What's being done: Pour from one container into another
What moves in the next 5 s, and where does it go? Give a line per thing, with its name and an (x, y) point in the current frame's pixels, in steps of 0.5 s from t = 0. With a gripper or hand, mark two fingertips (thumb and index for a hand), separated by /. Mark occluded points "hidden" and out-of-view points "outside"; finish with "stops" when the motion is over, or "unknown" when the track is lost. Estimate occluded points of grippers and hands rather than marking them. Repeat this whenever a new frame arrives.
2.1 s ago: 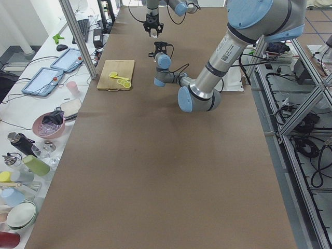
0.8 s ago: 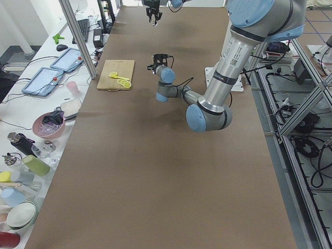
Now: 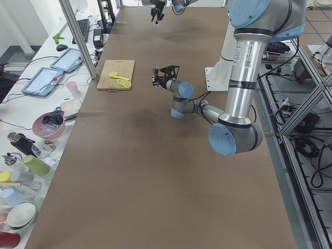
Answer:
small clear glass: (156, 22) (158, 25) (158, 28) (158, 30) (158, 32) stops
metal jigger: (156, 77) (155, 84) (154, 92) (153, 99) (153, 106) (152, 110) (153, 115) (154, 118) (154, 120) stops
robot's left gripper: (153, 77)/(156, 77) (152, 86)/(154, 85) (152, 95)/(153, 93) (152, 103)/(153, 101) (150, 109)/(151, 106) (150, 114)/(150, 111) (151, 119)/(151, 117) (151, 123)/(151, 121) stops
robot's right gripper: (156, 26)/(152, 24) (158, 28)/(154, 26) (159, 32)/(155, 30) (159, 34)/(155, 32) (158, 35)/(155, 33) (158, 36)/(155, 33) (159, 36)/(155, 34) (161, 37)/(155, 33) (162, 35)/(156, 32) (163, 28)/(157, 25) (171, 19)/(167, 17)

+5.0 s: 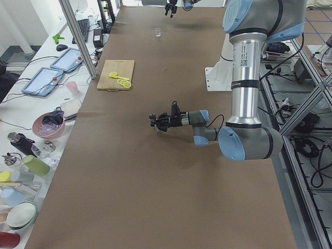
robot's left gripper: (151, 125)/(151, 123) (151, 126)/(151, 123) (151, 126)/(151, 123) (151, 125)/(152, 123) (152, 125)/(152, 123) (152, 125)/(152, 123) (152, 126)/(152, 121) (152, 126)/(153, 120) (153, 126)/(154, 118) (154, 125)/(156, 114) (155, 122)/(157, 112)
robot's right gripper: (171, 20)/(166, 18) (175, 14)/(173, 11) (174, 10)/(175, 6) (174, 8)/(175, 2) stops

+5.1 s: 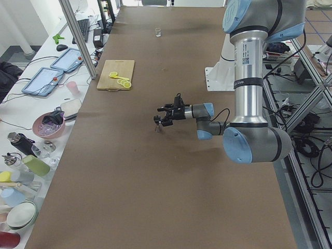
person's hand: outside outside outside outside outside (32, 50)/(37, 51) (41, 49)/(45, 50) (43, 49)/(48, 50) (40, 47)/(44, 47) (35, 41)/(38, 42) (29, 36)/(31, 37)
robot's left gripper: (155, 122)/(157, 111) (157, 115)/(160, 104) (154, 107)/(159, 96) (150, 104)/(157, 94) (142, 102)/(149, 92) (137, 102)/(145, 93) (130, 109)/(140, 100) (129, 127)/(139, 116) (143, 155)/(150, 141) (160, 171)/(164, 154) (163, 172)/(166, 154)

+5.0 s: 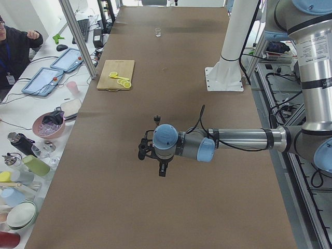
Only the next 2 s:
person's hand: (30, 36)/(32, 38) (19, 32)/(20, 29) (10, 28)/(9, 21) (11, 29)/(10, 23) (12, 30)/(11, 24)
robot's left gripper: (163, 171)/(166, 153) (164, 174)/(166, 155) (165, 175)/(167, 157) (166, 177)/(168, 158) (167, 178)/(168, 160)

